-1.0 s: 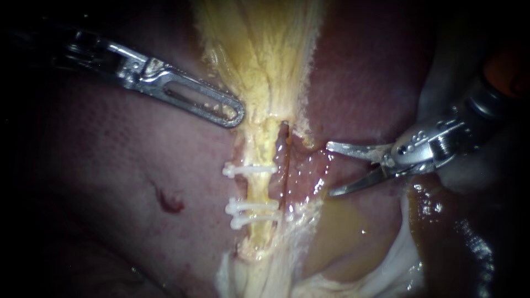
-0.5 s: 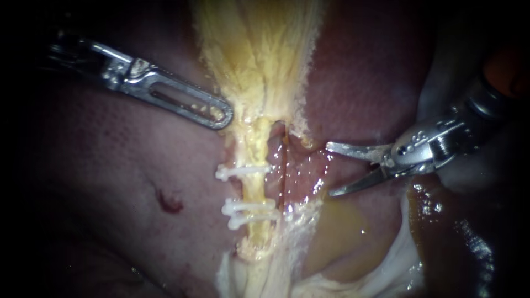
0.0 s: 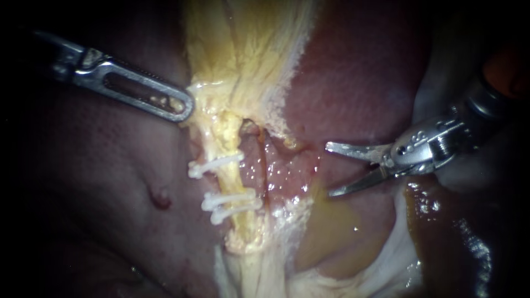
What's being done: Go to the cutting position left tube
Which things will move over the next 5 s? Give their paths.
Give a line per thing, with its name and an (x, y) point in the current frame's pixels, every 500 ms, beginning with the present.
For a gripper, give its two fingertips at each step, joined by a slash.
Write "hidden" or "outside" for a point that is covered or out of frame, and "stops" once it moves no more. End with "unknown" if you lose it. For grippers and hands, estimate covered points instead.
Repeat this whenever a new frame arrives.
left gripper: (192, 108)/(190, 111) (190, 108)/(189, 111) (193, 108)/(192, 112) (196, 109)/(195, 113) (199, 110)/(197, 114) (199, 112)/(197, 115) (199, 112)/(198, 115) (201, 112)/(200, 115) (204, 111)/(202, 115) (208, 109)/(206, 113) (210, 107)/(208, 110)
right gripper: (326, 146)/(326, 195) (324, 146)/(325, 195) (297, 152)/(296, 201) (269, 159)/(267, 207) (249, 163)/(246, 209) (258, 158)/(257, 200) (254, 159)/(255, 201) (242, 168)/(244, 209) (226, 175)/(227, 215) (213, 175)/(214, 215) (200, 175)/(204, 218)

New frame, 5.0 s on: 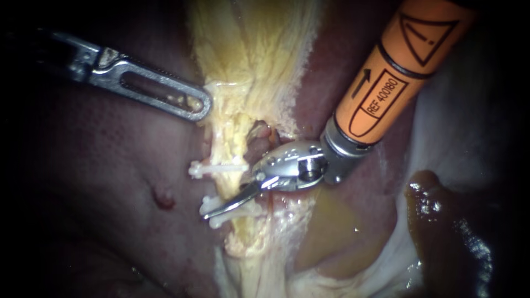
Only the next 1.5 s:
right gripper: (200, 175)/(204, 218) (190, 176)/(197, 219) (179, 185)/(191, 230) (175, 189)/(187, 235)

